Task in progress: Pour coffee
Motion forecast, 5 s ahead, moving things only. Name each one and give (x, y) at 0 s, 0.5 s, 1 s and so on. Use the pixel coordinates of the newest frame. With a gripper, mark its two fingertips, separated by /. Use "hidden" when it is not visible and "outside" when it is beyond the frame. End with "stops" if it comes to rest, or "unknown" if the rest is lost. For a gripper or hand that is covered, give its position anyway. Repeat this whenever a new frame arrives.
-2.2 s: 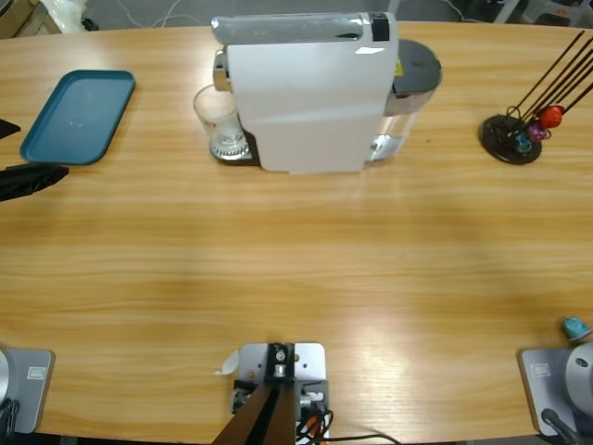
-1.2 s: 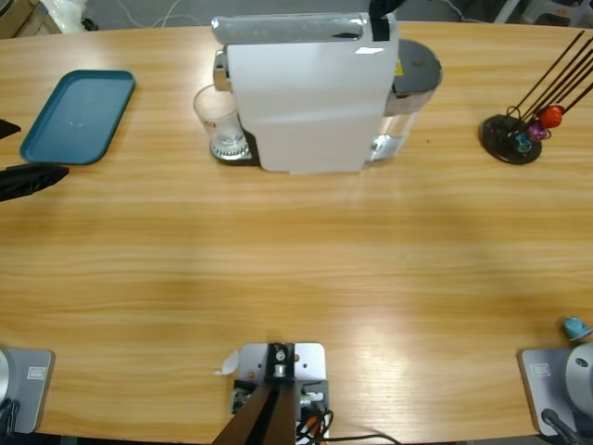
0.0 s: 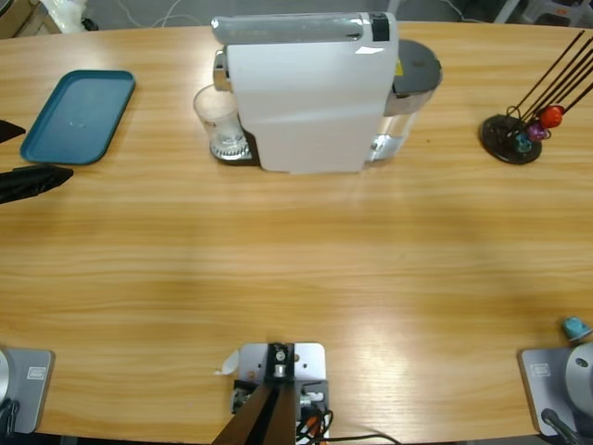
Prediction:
robot's left gripper: outside/(39, 174) outside/(40, 174) outside/(40, 174) outside/(40, 174) outside/(41, 174) (22, 135)/(64, 178) (50, 145)/(88, 186) (56, 148)/(94, 188) (51, 146)/(90, 186) stops
robot's right gripper: outside outside (387, 11)/(387, 11) (386, 12)/(386, 12) outside (520, 97)/(554, 65) (528, 174)/(564, 139) (499, 9)/(499, 9) (414, 4)/(414, 4) outside (378, 7)/(378, 7)

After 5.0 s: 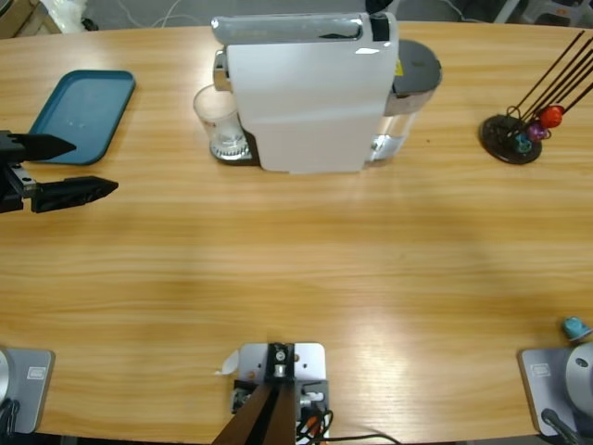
robot's right gripper: (378, 7)/(378, 7) (395, 10)/(395, 10) outside outside (396, 9)/(396, 9) outside (388, 10)/(388, 10) (387, 12)/(387, 12) (380, 19)/(380, 19) (367, 30)/outside (495, 68)/(562, 10)

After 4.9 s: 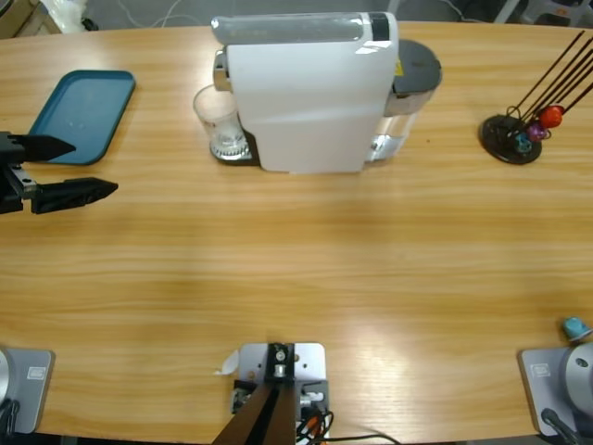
robot's left gripper: (49, 147)/(88, 187) (79, 153)/(113, 196) (81, 168)/(115, 213) (101, 172)/(135, 213) (104, 175)/(139, 218) (105, 180)/(140, 224) (110, 182)/(146, 226) (111, 182)/(146, 226) (111, 182)/(146, 227) (114, 184)/(148, 228) (115, 186)/(150, 229)
robot's right gripper: (496, 3)/outside (480, 204)/(526, 147) (472, 218)/(515, 162) (457, 226)/(499, 171) (457, 224)/(499, 169) (457, 224)/(499, 169) (456, 224)/(498, 170) (454, 226)/(496, 171) stops

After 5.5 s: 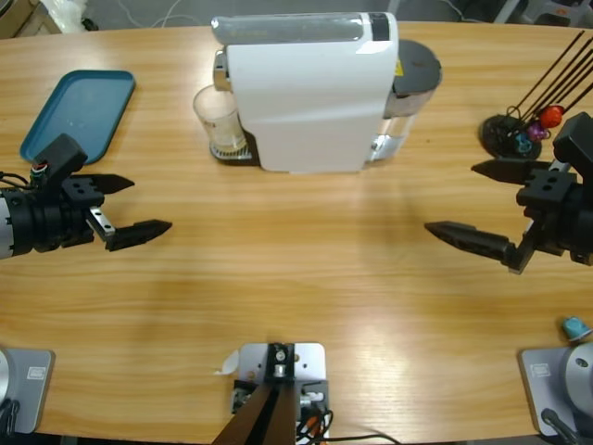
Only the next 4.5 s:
clear glass cup: (221, 121) (221, 121) (221, 121) (221, 121) (221, 121) (218, 122) (120, 96) (64, 93) (67, 97) (69, 101)
robot's left gripper: (116, 186)/(150, 230) (142, 136)/(181, 172) (173, 122)/(206, 155) (191, 103)/(222, 132) (214, 114)/(218, 118) (211, 114)/(215, 118) (105, 88)/(112, 92) (44, 86)/(60, 88) (40, 104)/(82, 104) (31, 106)/(75, 104)

